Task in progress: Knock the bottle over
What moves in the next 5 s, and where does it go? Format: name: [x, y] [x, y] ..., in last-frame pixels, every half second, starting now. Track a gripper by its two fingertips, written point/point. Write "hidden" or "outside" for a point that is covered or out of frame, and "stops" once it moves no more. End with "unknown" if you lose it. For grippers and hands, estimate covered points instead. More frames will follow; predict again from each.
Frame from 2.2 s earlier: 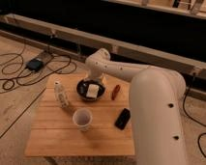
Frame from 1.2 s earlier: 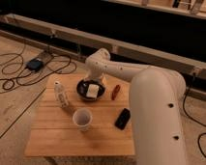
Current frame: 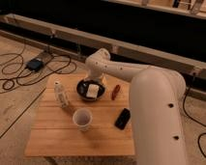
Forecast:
robot's right gripper: [102, 88]/[84, 83] [102, 88]/[84, 83] [102, 88]/[84, 83] [102, 88]/[84, 83] [98, 84]/[79, 81] [92, 79]/[72, 80] [85, 78]/[65, 79] [80, 80]/[60, 82] [79, 82]/[58, 85] [86, 84]/[64, 86] [90, 84]/[69, 87]

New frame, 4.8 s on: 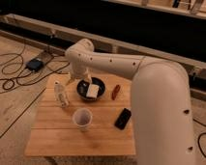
clear plastic bottle: [61, 95] [61, 95] [61, 95] [61, 95] [61, 95] [61, 96] [61, 98] [60, 101] [59, 102] [59, 102] [55, 102]
robot's right gripper: [88, 85]/[67, 87] [91, 82]/[70, 85] [84, 79]/[63, 82] [78, 79]/[57, 82] [75, 82]/[54, 86] [81, 84]/[60, 87] [81, 87]/[60, 91] [79, 91]/[57, 95] [77, 92]/[55, 97] stops

